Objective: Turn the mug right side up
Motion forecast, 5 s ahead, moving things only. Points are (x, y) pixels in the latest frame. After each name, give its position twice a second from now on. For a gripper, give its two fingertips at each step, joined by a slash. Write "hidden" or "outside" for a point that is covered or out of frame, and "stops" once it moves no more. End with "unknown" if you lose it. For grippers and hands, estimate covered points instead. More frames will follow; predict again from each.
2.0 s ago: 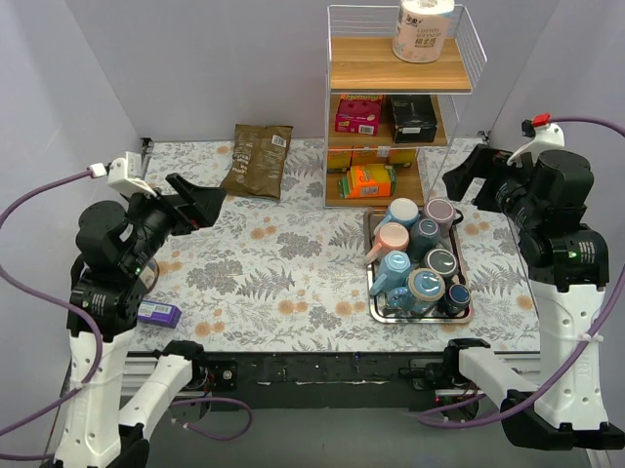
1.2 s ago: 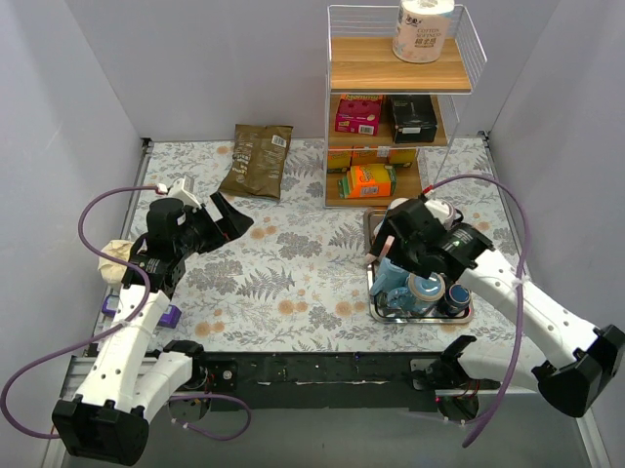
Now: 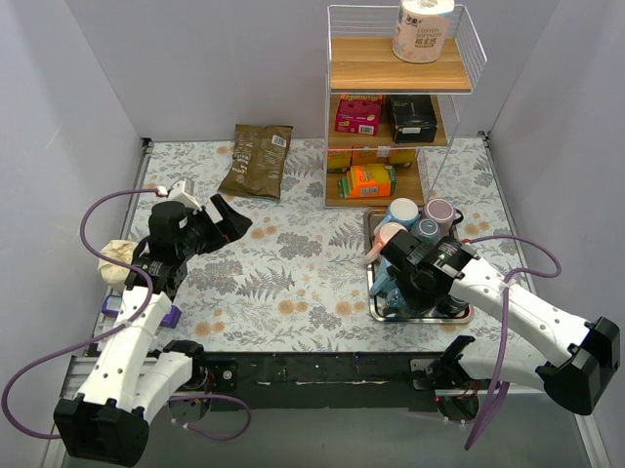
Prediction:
blue butterfly mug: (421, 292) (421, 292) (421, 292) (421, 292) (421, 294) (423, 286) (419, 262) (397, 234) (360, 206) (311, 198) (281, 187)
robot's left gripper: (223, 233)/(250, 220) (224, 236)/(251, 223) (222, 236)/(251, 224) (220, 236)/(249, 225) (221, 236)/(250, 225) (227, 234)/(254, 223) (232, 233)/(256, 219) (236, 229)/(259, 215) (253, 230)/(269, 221) (265, 237)/(269, 234) (271, 227)/(271, 220)
robot's right gripper: (394, 281)/(409, 305) (393, 285)/(403, 304) (394, 289)/(403, 305) (398, 295)/(405, 308) (405, 298)/(409, 303) (412, 288)/(415, 293) (402, 257)/(406, 263) (403, 248)/(408, 253) (355, 225)/(360, 228) (311, 215)/(315, 218) (286, 205)/(288, 207)

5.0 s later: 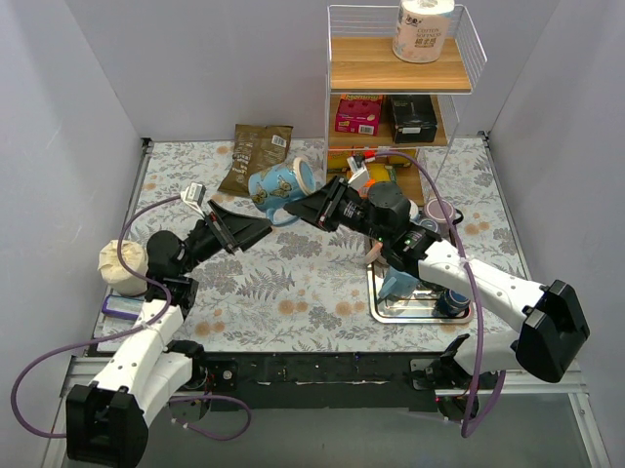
blue butterfly mug: (281, 187) (277, 187) (275, 187) (277, 191) (253, 203) (208, 217) (202, 214) hidden hidden (185, 216) (185, 216)
robot's left gripper: (271, 227)/(271, 220) (278, 214)/(276, 213) (279, 210)/(279, 211) (280, 218)/(280, 217) (260, 204)/(264, 201) (214, 236)/(220, 233) (190, 243)/(196, 240) (188, 233)/(194, 230) (180, 239)/(204, 223) (172, 203)/(203, 184) (185, 219)/(216, 202)
robot's right gripper: (286, 205)/(288, 207) (281, 205)/(282, 207) (278, 206)/(279, 207) (280, 216)/(283, 217) (302, 229)/(316, 237) (332, 241)/(349, 250) (340, 242)/(358, 250) (345, 239)/(362, 248) (349, 243)/(368, 253) (364, 242)/(388, 253) (401, 243)/(432, 255)

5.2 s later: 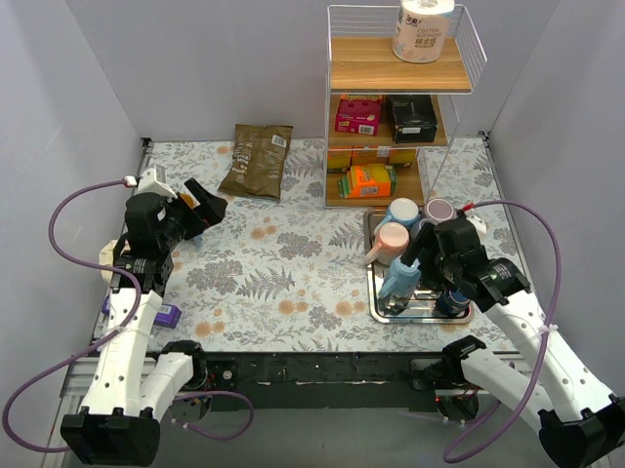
light blue faceted mug: (399, 278) (399, 278) (399, 278) (399, 278) (400, 274) (390, 255) (347, 206) (341, 199) (342, 202) stops
robot's left gripper: (195, 215)/(225, 200) (214, 219)/(240, 207) (219, 221)/(244, 210) (220, 224)/(245, 213) (221, 226)/(246, 215) (234, 227)/(254, 217) (291, 236)/(300, 232) (329, 240)/(327, 244) (340, 230)/(337, 234) (341, 233)/(340, 234) (340, 236)/(338, 237)
robot's right gripper: (403, 257)/(432, 273) (383, 275)/(407, 290) (385, 278)/(403, 292) (391, 283)/(398, 289) (395, 285)/(398, 288) (384, 266)/(388, 268) (340, 225)/(342, 226) (334, 215)/(336, 215) (335, 224)/(337, 223) (339, 227)/(340, 226) (338, 229)/(339, 228)

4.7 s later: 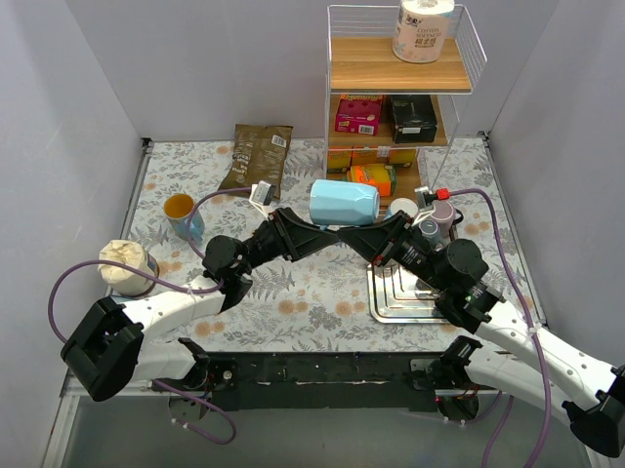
light blue faceted mug: (344, 204) (342, 208) (344, 210) (341, 212) (341, 213) (334, 208) (304, 202) (260, 205) (224, 208) (219, 205) (219, 205)
robot's left gripper: (340, 235)/(339, 235) (338, 238)/(337, 240) (338, 243)/(337, 248) (336, 244)/(335, 245) (335, 242)/(333, 242) (329, 229)/(330, 228) (300, 224)/(305, 222) (250, 219)/(255, 217) (227, 227)/(232, 225) (221, 216)/(226, 214) (214, 216)/(243, 203)
robot's right gripper: (338, 228)/(339, 227) (337, 232)/(338, 231) (339, 233)/(340, 232) (337, 238)/(338, 236) (335, 240)/(336, 238) (332, 246)/(343, 241) (334, 251)/(351, 252) (339, 251)/(356, 255) (343, 252)/(359, 256) (342, 251)/(360, 257) (352, 256)/(375, 264)

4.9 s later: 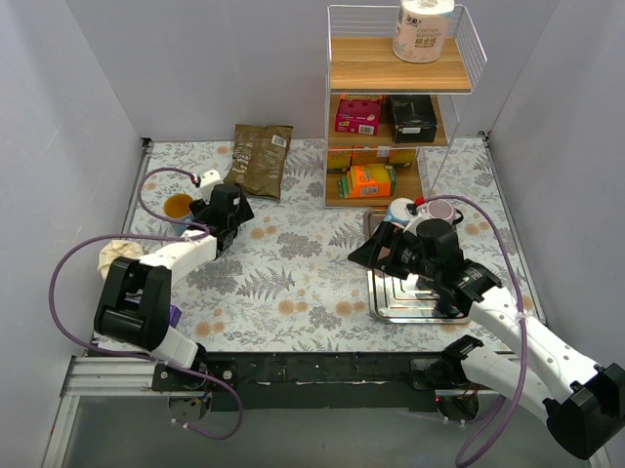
salmon pink mug: (389, 242) (389, 242) (389, 242) (389, 242) (389, 242) (389, 242) (375, 229) (356, 213) (338, 197) (332, 200) (332, 201)
robot's left gripper: (213, 219)/(240, 207) (224, 186)/(254, 173) (235, 203)/(263, 192) (236, 210)/(264, 199) (236, 211)/(264, 201) (236, 213)/(264, 203) (237, 213)/(265, 203) (265, 224)/(285, 221) (322, 244)/(327, 259) (329, 228)/(331, 240) (335, 231)/(335, 237)
robot's right gripper: (350, 255)/(372, 263) (366, 258)/(395, 265) (367, 241)/(395, 259) (369, 247)/(391, 267) (375, 252)/(388, 266) (381, 255)/(381, 255) (374, 250)/(377, 252) (362, 231)/(364, 232) (340, 219)/(341, 218) (336, 225)/(337, 224) (337, 227)/(337, 226)

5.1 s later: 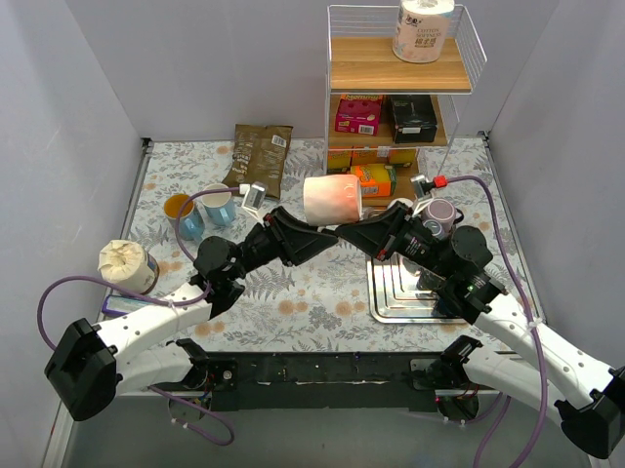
salmon pink mug: (332, 201) (320, 195) (292, 183) (279, 193) (270, 199) (262, 205) (259, 208) stops
robot's left gripper: (337, 233)/(337, 236) (334, 231)/(335, 232) (298, 210)/(301, 209) (279, 217)/(284, 215) (259, 217)/(264, 216) (259, 219)/(264, 218) (257, 215)/(261, 214) (256, 223)/(261, 222) (248, 219)/(265, 216) (245, 204)/(274, 199) (249, 192)/(283, 185)
robot's right gripper: (337, 227)/(337, 226) (336, 227)/(339, 223) (341, 232)/(361, 236) (351, 246)/(377, 251) (353, 254)/(381, 258) (353, 255)/(381, 258) (351, 257)/(379, 260) (350, 257)/(377, 260) (351, 256)/(378, 261) (379, 251)/(410, 258) (400, 234)/(433, 243)

